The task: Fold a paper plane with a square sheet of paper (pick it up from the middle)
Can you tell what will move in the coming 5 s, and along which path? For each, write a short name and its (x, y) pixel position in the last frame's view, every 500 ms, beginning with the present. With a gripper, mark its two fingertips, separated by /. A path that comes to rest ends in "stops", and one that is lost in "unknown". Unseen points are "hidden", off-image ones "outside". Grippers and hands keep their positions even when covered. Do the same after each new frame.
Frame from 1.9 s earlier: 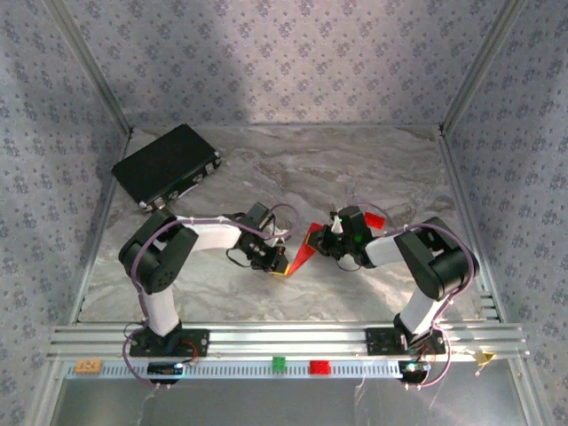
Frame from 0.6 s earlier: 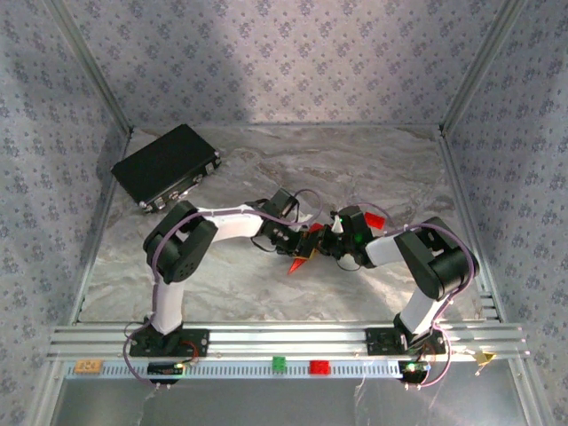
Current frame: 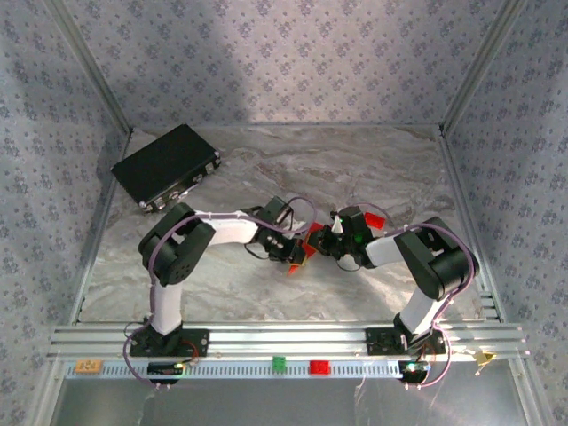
robot's left gripper: (303, 265)/(303, 265) (286, 274)/(286, 274) (288, 267)/(288, 267) (302, 256)/(303, 256) stops
robot's right gripper: (308, 241)/(309, 242) (308, 241)/(309, 242) (308, 241)/(309, 242) (308, 241)/(309, 242) (313, 240)/(315, 241) (311, 240)/(313, 241) (316, 238)/(318, 239) (328, 231)/(329, 233) (338, 222)/(340, 224) (323, 236)/(325, 237) (339, 228)/(340, 229)

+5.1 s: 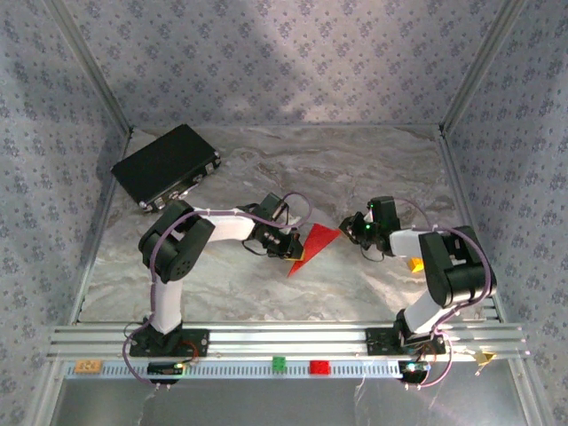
robot's left gripper: (301, 260)/(301, 260) (301, 260)/(301, 260) (301, 260)/(301, 260) (301, 260)/(301, 260) (300, 261)/(300, 261) (298, 261)/(298, 261) (312, 255)/(313, 255) (303, 267)/(303, 267) (293, 274)/(294, 274) (286, 278)/(286, 278) (280, 270)/(280, 270)
robot's right gripper: (340, 227)/(342, 229) (324, 229)/(324, 230) (321, 240)/(321, 240) stops

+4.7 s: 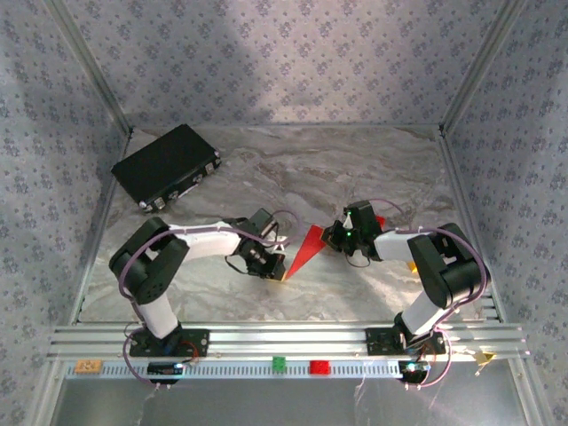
red folded paper plane: (309, 247) (309, 249) (308, 252) (308, 254) (308, 254) (308, 254) (308, 253) (309, 253) (298, 246) (282, 237) (275, 240)
robot's left gripper: (282, 280)/(282, 280) (276, 264)/(276, 264) (278, 261)/(280, 261) (286, 262)/(290, 261) (293, 263)/(297, 262) (293, 266)/(297, 266) (296, 268)/(300, 268) (300, 271)/(303, 270) (300, 266)/(301, 266) (274, 252)/(275, 252) (268, 255)/(269, 255)
robot's right gripper: (323, 238)/(323, 238) (318, 243)/(319, 243) (308, 242)/(310, 242) (328, 250)/(331, 251) (326, 256)/(330, 258) (320, 261)/(325, 263) (313, 265)/(317, 266) (310, 265)/(313, 267) (312, 261)/(316, 262) (314, 248)/(318, 250) (306, 248)/(310, 250)

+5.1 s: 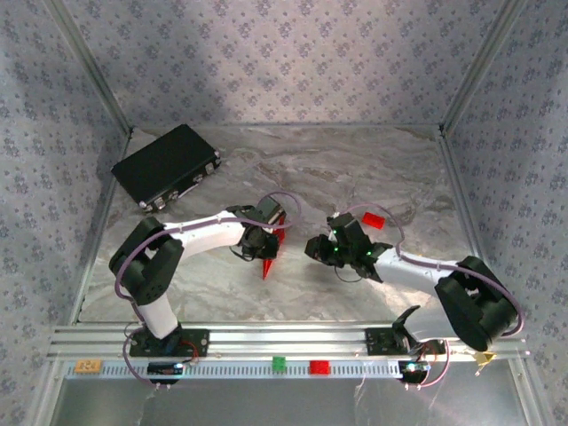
robot's left gripper: (267, 255)/(270, 255) (267, 256)/(271, 256) (267, 257)/(270, 257) (271, 255)/(276, 256) (273, 255)/(279, 255) (272, 254)/(281, 255) (271, 254)/(282, 255) (273, 252)/(284, 252) (267, 239)/(281, 238) (196, 217)/(224, 209) (162, 208)/(192, 204)
robot's right gripper: (306, 249)/(310, 250) (305, 248)/(309, 250) (305, 249)/(309, 251) (305, 248)/(309, 250) (314, 246)/(318, 248) (321, 247)/(325, 250) (321, 248)/(325, 250) (326, 247)/(330, 249) (355, 224)/(364, 230) (384, 212)/(413, 218) (376, 207)/(404, 207)

